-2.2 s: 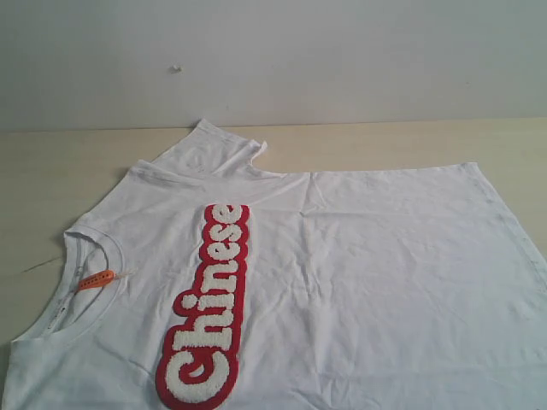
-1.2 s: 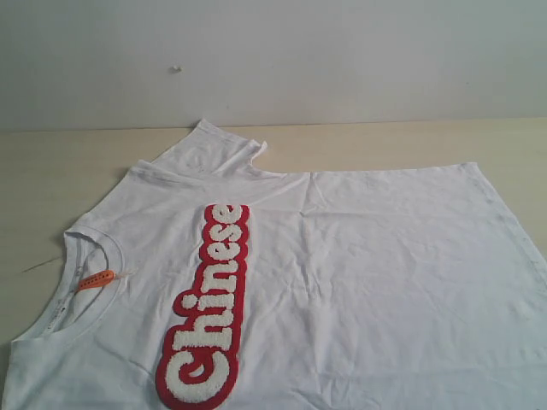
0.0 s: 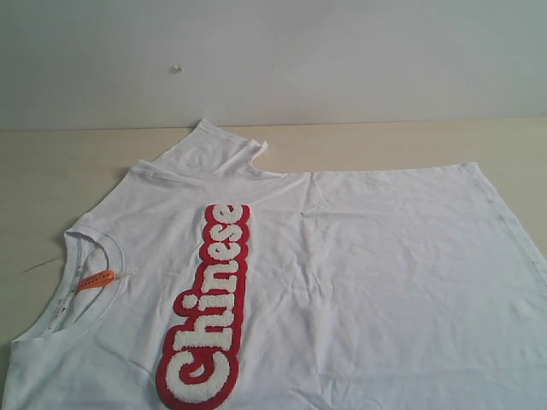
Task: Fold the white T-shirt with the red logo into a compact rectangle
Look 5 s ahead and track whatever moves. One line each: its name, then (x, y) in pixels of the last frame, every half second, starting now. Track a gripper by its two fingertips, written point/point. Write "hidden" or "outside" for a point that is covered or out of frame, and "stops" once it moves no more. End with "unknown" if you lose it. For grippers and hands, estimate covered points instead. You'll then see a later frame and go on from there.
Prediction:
robot's left gripper: outside outside outside (63, 213)/(63, 214) (100, 198)/(85, 269) (103, 219)/(91, 291) (71, 245)/(31, 314) (113, 235)/(78, 297) (118, 256)/(84, 315) (108, 254)/(80, 313) (109, 255)/(81, 313)
robot's right gripper: outside outside outside (509, 178)/(509, 178) (476, 267)/(466, 188) (512, 266)/(484, 181) (501, 278)/(467, 199) (507, 281)/(475, 206) (507, 274)/(479, 198) (512, 278)/(481, 203) (534, 320)/(494, 255)

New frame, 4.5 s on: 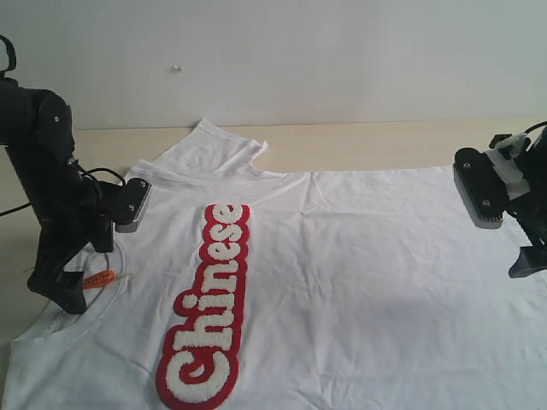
robot's left gripper: (108, 254)/(80, 313) (109, 255)/(81, 313) (110, 255)/(82, 313) (113, 256)/(87, 314) (113, 256)/(87, 314) (114, 254)/(89, 312) stops
robot's right gripper: (512, 278)/(481, 203) (534, 320)/(494, 255) (524, 320)/(496, 257) (522, 317)/(496, 254) (498, 303)/(485, 241) (514, 268)/(504, 201) outside/(521, 208) (537, 289)/(509, 220) (515, 304)/(492, 236) (506, 286)/(492, 234) outside/(535, 247)

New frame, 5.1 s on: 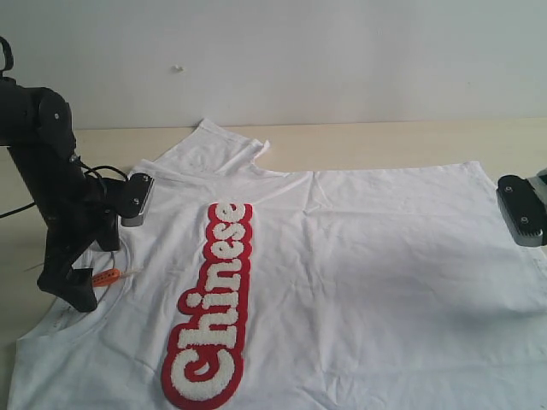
white T-shirt with red logo: (291, 286) (291, 286) (291, 287) (291, 287) (291, 287) (290, 284) (289, 284) (289, 284) (289, 285) (289, 285) (282, 277)
robot's left gripper: (115, 253)/(91, 311) (116, 253)/(91, 311) (116, 255)/(92, 313) (111, 277)/(108, 287) (111, 277)/(92, 335) (106, 265)/(96, 328) (98, 251)/(76, 318) (107, 252)/(85, 319) (110, 266)/(87, 322) (102, 290)/(101, 295) (86, 275)/(85, 279)
robot's right gripper: outside/(537, 246) (537, 309)/(514, 253) (525, 296)/(517, 276) (519, 284)/(519, 282) (522, 284)/(521, 282) (521, 281)/(521, 280) (522, 281)/(521, 280) (522, 281)/(521, 280) (522, 280)/(521, 279) (522, 280)/(521, 279) (525, 247)/(525, 246)

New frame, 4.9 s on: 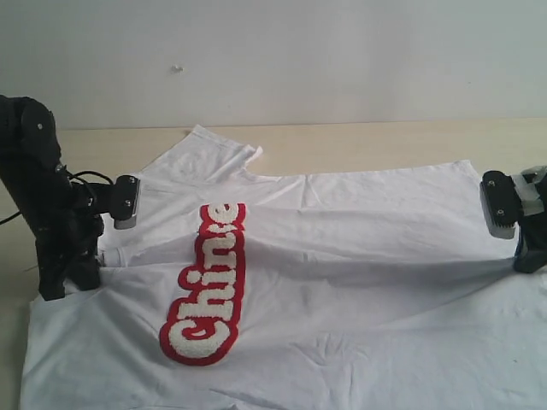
white T-shirt with red logo: (287, 284) (263, 245) (240, 206) (228, 193) (222, 227) (229, 214) (229, 215) (231, 238) (232, 260) (225, 265) (219, 262)
robot's left gripper: (94, 283)/(93, 287) (49, 199)/(49, 204) outside outside outside outside outside outside outside (34, 206)/(36, 209) (48, 203)/(50, 205)
robot's right gripper: (523, 268)/(523, 267) (545, 189)/(545, 187) outside outside outside outside outside outside (521, 161)/(521, 159) (475, 195)/(476, 194) (458, 179)/(459, 176)

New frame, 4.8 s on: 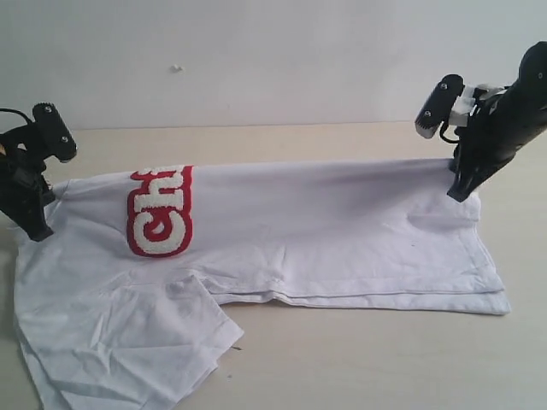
white T-shirt with red logo: (224, 260) (212, 266) (211, 266) (209, 266) (209, 266) (209, 266) (210, 266) (227, 257) (252, 240) stops
robot's left gripper: (46, 197)/(48, 200) (42, 192)/(55, 210) (29, 174)/(62, 206) outside/(19, 202) outside outside/(39, 391) outside/(84, 385) (91, 396)/(93, 394) (125, 212)/(125, 209) (89, 217)/(108, 161) (106, 218)/(107, 215)
robot's right gripper: (462, 169)/(463, 168) (453, 198)/(473, 167) (443, 199)/(471, 164) (439, 176)/(467, 154) (449, 156)/(449, 156) (415, 163)/(416, 163) (405, 161)/(405, 161) (406, 158)/(406, 158) (406, 157)/(406, 157) (408, 160)/(408, 160) (407, 163)/(407, 163)

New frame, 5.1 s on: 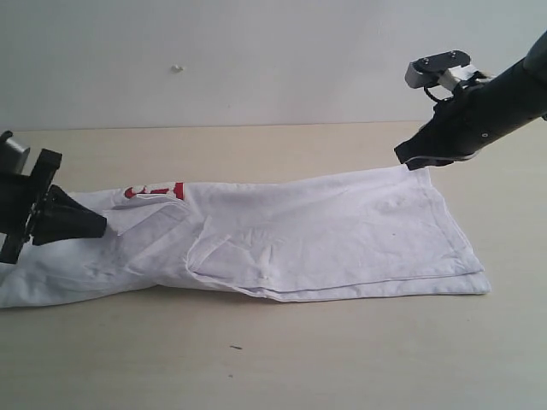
white T-shirt with red logo: (251, 238) (251, 238) (251, 237) (254, 238) (262, 239) (270, 241) (240, 242) (256, 226) (277, 228) (295, 234) (314, 241)
robot's left gripper: (108, 230)/(108, 229) (110, 236)/(111, 236) (142, 187)/(142, 187) (15, 213)/(46, 187) outside/(21, 238) (90, 278)/(107, 264) (47, 278)/(52, 276) (116, 146)/(120, 141) (277, 158)/(283, 154) (349, 212)/(397, 184) (288, 216)/(303, 211)
robot's right gripper: (407, 163)/(407, 163) (408, 156)/(408, 156) (411, 152)/(411, 152) (411, 159)/(412, 159) (409, 165)/(410, 165) (409, 164)/(410, 164) (408, 160)/(408, 160) (404, 161)/(404, 161) (399, 163)/(400, 163) stops

